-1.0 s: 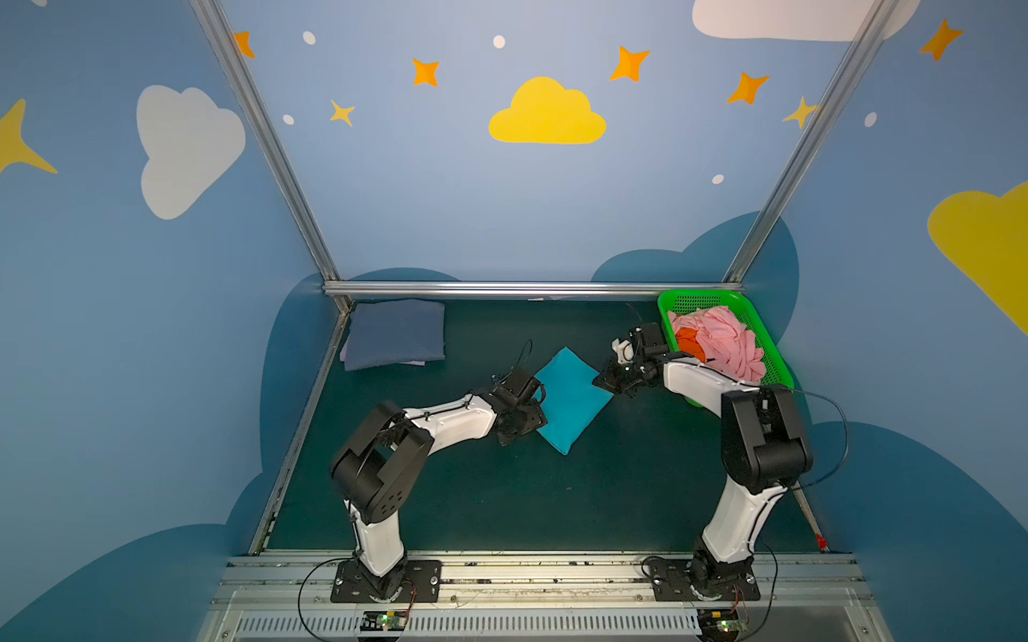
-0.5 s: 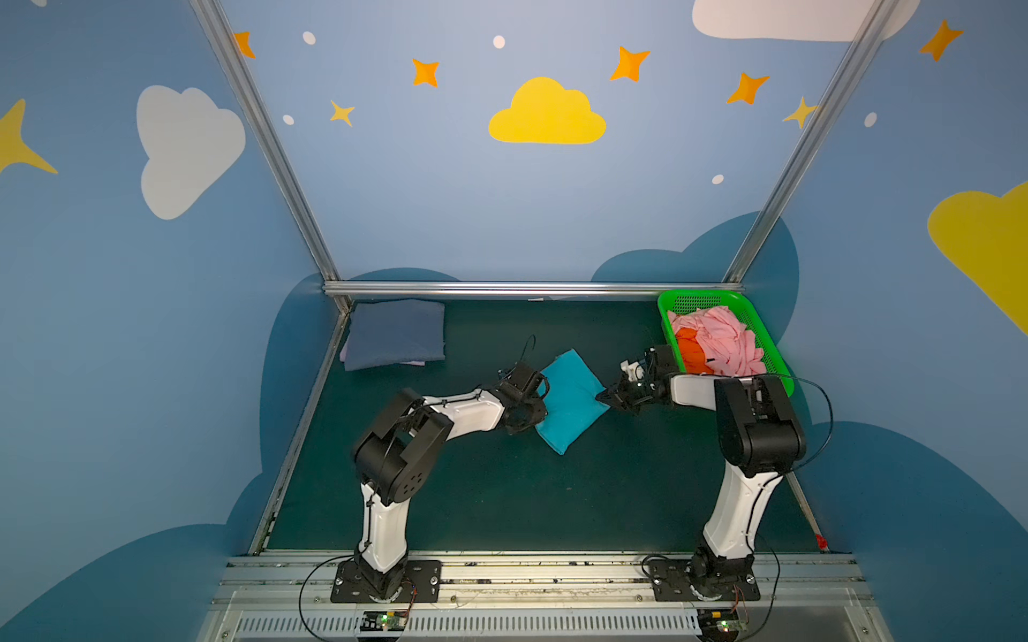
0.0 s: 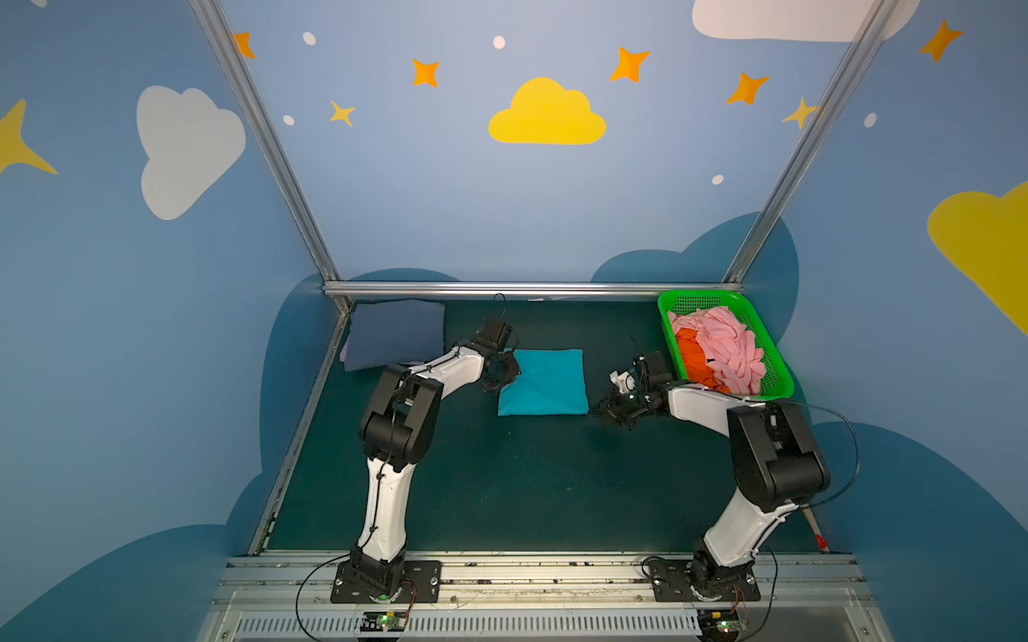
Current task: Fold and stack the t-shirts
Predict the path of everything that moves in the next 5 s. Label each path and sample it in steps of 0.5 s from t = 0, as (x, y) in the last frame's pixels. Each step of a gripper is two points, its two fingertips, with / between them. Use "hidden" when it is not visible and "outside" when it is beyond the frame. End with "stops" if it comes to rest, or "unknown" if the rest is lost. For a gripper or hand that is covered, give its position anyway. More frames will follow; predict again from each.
folded teal t-shirt: (543, 382) (506, 334) (474, 342) (429, 324) (414, 323) (408, 329) stops
robot's left gripper: (510, 376)/(511, 376) (478, 323)/(479, 323) (443, 329)/(444, 329) (407, 302)/(408, 302) (384, 306)/(385, 306) (364, 325)/(374, 318) (351, 308)/(355, 306) (374, 350)/(376, 349) (356, 336)/(367, 327) (383, 391)/(414, 367) (378, 430)/(410, 407)
robot's right gripper: (589, 413)/(590, 413) (595, 406)/(598, 408) (574, 424)/(576, 425) (564, 425)/(564, 426) (559, 424)/(560, 424) (555, 423)/(555, 423) (553, 423)/(553, 424) (555, 423)/(555, 423) (568, 424)/(569, 424) (625, 386)/(643, 389) (664, 394)/(704, 398)

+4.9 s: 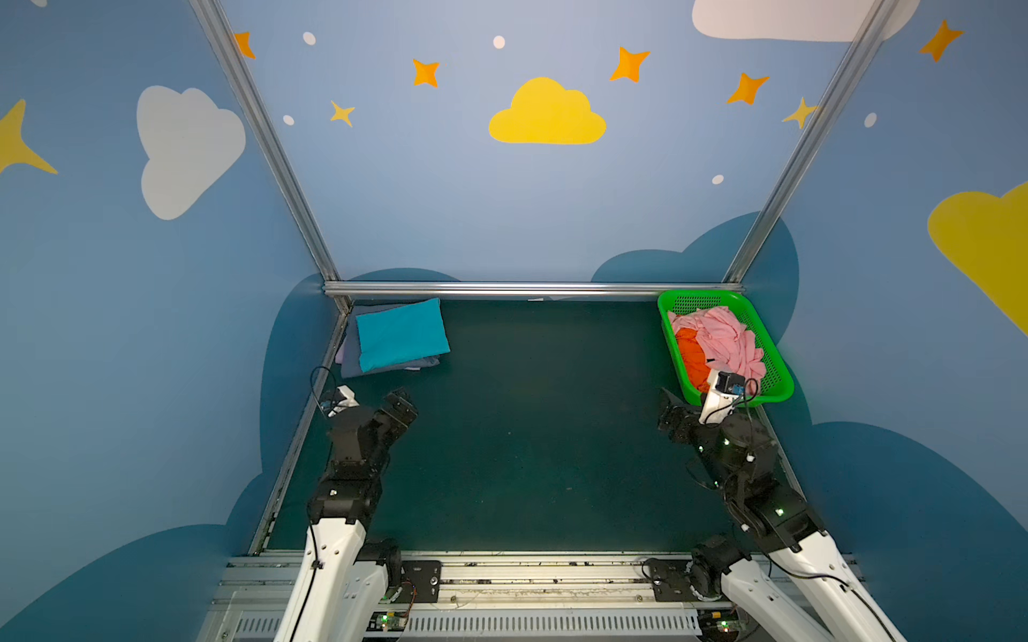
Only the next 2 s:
robot's left gripper: (377, 417)/(408, 392) (368, 419)/(407, 404) (378, 397)/(417, 387) (388, 387)/(425, 383) (391, 389)/(428, 386)
robot's right gripper: (664, 389)/(702, 394) (660, 416)/(698, 417) (666, 405)/(702, 410) (650, 399)/(686, 401) (648, 388)/(683, 390)

